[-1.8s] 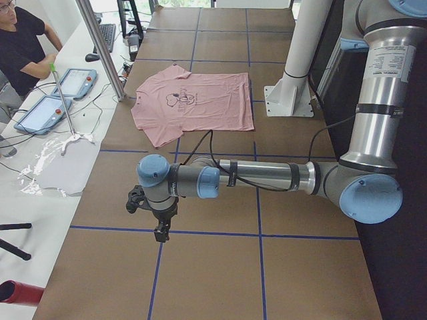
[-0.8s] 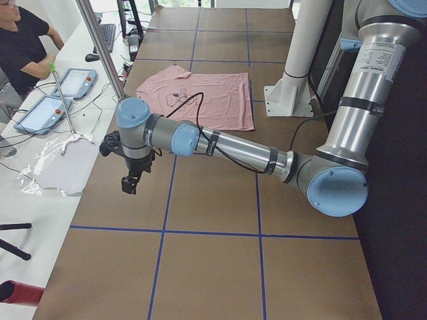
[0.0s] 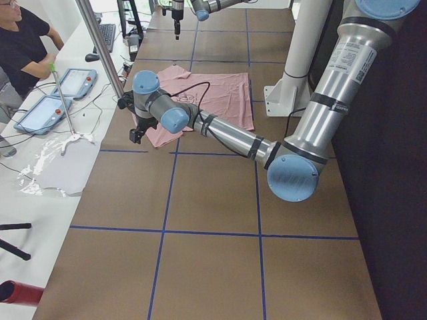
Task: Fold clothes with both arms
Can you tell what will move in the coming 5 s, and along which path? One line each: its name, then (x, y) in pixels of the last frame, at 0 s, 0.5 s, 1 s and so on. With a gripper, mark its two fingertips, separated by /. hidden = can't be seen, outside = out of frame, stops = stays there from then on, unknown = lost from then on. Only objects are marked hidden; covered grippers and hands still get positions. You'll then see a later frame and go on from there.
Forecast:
robot's left gripper: (139, 142)/(154, 129) (140, 137)/(152, 123) (140, 133)/(150, 118) stops
robot's right gripper: (178, 41)/(177, 36) (173, 59)/(172, 53) (172, 65)/(172, 58) (175, 67)/(174, 61) (176, 69)/(176, 63) (176, 69)/(176, 65) (175, 67)/(175, 67) (171, 67)/(171, 67) (172, 77)/(172, 77) (169, 83)/(168, 83) (169, 89)/(169, 84)

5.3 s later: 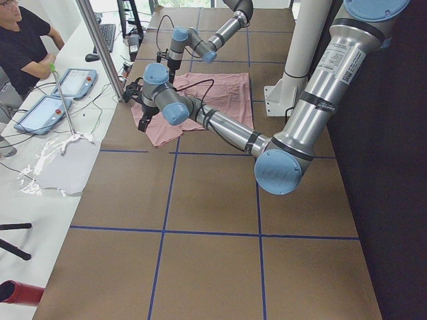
robot's left gripper: (145, 130)/(153, 116) (157, 132)/(161, 119) (152, 146)/(155, 134) (153, 148)/(156, 139) (154, 145)/(155, 143) (156, 134)/(156, 134) (160, 110)/(160, 110) (160, 101)/(160, 100) (163, 101)/(164, 92) (178, 103)/(179, 89) (195, 111)/(198, 97)
robot's right gripper: (170, 89)/(171, 81) (180, 74)/(183, 66) (189, 62)/(192, 55) (190, 60)/(192, 53) (190, 60)/(192, 53) (190, 60)/(192, 53) (190, 60)/(192, 53) (190, 60)/(192, 54) (190, 60)/(193, 54) (199, 59)/(202, 53) (221, 60)/(223, 54)

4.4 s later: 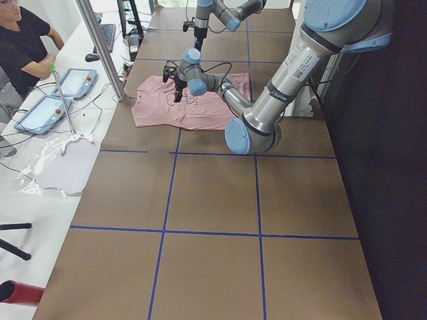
robot's left gripper: (175, 102)/(177, 89) (193, 110)/(195, 96) (200, 114)/(203, 100) (199, 116)/(203, 102) (199, 114)/(203, 101) (198, 112)/(202, 98) (198, 111)/(202, 98) (198, 110)/(202, 96) (197, 109)/(201, 95) (197, 108)/(201, 95) (203, 115)/(204, 101)
robot's right gripper: (197, 59)/(199, 53) (217, 58)/(220, 53) (235, 70)/(237, 63) (240, 75)/(242, 67) (241, 77)/(243, 69) (242, 77)/(244, 69) (243, 78)/(245, 71) (244, 78)/(245, 71) (245, 78)/(246, 72) (246, 76)/(246, 76) (246, 74)/(246, 74)

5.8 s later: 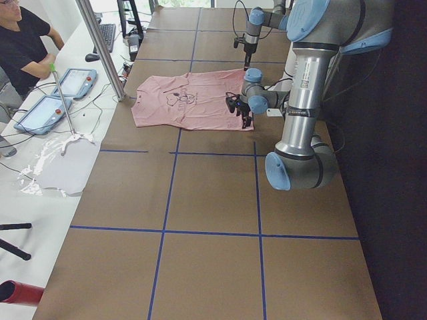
pink t-shirt: (194, 101) (194, 101) (194, 101) (194, 101) (194, 100) (199, 99) (207, 98) (213, 101) (207, 102) (201, 103) (197, 104)
robot's left gripper: (244, 128)/(239, 117) (253, 131)/(247, 121) (252, 132)/(247, 123) (251, 129)/(248, 126) (250, 124)/(250, 124) (255, 113)/(255, 113) (273, 96)/(273, 95) (265, 93)/(265, 93) (232, 95)/(232, 95) (205, 107)/(205, 107) (181, 120)/(181, 119)
robot's right gripper: (246, 71)/(246, 71) (245, 72)/(245, 71) (245, 72)/(245, 71) (245, 71)/(245, 71) (245, 71)/(245, 71) (248, 64)/(248, 64) (262, 51)/(262, 51) (253, 55)/(253, 54) (220, 57)/(220, 57) (199, 58)/(199, 58) (190, 65)/(189, 65)

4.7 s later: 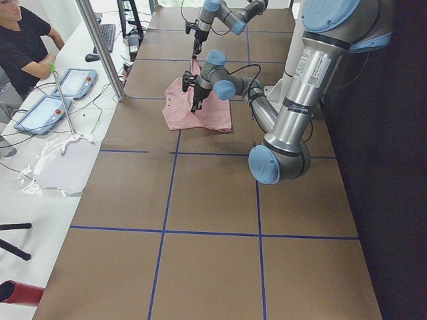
robot's left gripper: (194, 111)/(194, 111) (177, 125)/(177, 125) (174, 128)/(174, 128) (173, 127)/(173, 127) (173, 126)/(174, 126) (174, 129)/(174, 118) (174, 124)/(175, 111) (176, 117)/(176, 104) stops
robot's right gripper: (194, 59)/(194, 59) (186, 69)/(186, 69) (179, 70)/(179, 69) (175, 71)/(175, 71) (175, 72)/(175, 71) (176, 73)/(175, 69) (185, 68)/(186, 61) (207, 69)/(210, 62) (214, 77)/(217, 70) stops

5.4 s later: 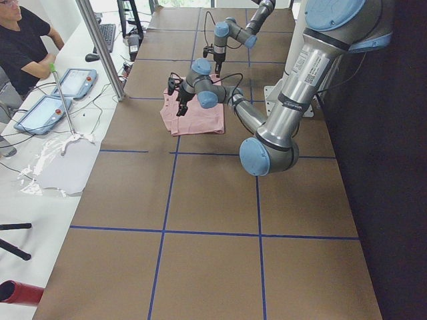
pink t-shirt: (194, 105) (197, 102) (201, 98) (221, 89) (231, 87) stops
robot's left gripper: (178, 116)/(178, 102) (178, 115)/(178, 102) (178, 114)/(178, 101) (178, 112)/(178, 98) (181, 112)/(181, 98) (210, 115)/(206, 102) (232, 118)/(225, 107) (237, 119)/(231, 109) (238, 119)/(232, 111) (235, 115)/(235, 115) (230, 113)/(230, 113)
robot's right gripper: (218, 78)/(218, 77) (219, 77)/(219, 77) (228, 69)/(228, 69) (254, 66)/(254, 66) (268, 67)/(269, 66) (250, 63)/(253, 57) (234, 55)/(236, 51) stops

